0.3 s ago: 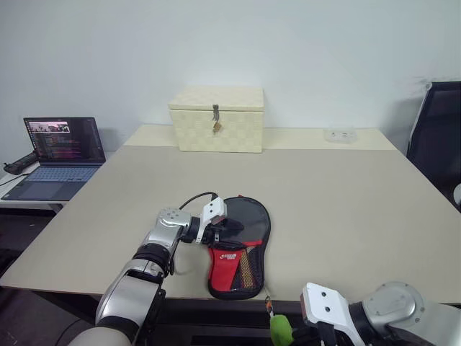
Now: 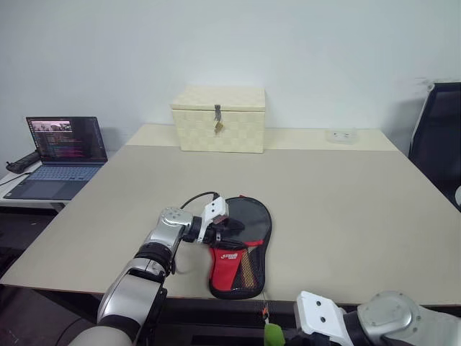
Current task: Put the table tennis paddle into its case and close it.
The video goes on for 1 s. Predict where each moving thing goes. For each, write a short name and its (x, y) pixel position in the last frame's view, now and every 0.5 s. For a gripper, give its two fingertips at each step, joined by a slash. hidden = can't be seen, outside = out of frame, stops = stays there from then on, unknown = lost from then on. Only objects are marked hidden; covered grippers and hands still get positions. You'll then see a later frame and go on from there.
green plush zipper charm: (274, 337) (276, 312) (272, 311)
left gripper: (245, 227)/(248, 247) (238, 226)/(242, 246) (194, 228)/(207, 246)
right gripper: (277, 342)/(279, 345) (282, 278)/(280, 302) (307, 210)/(301, 222)

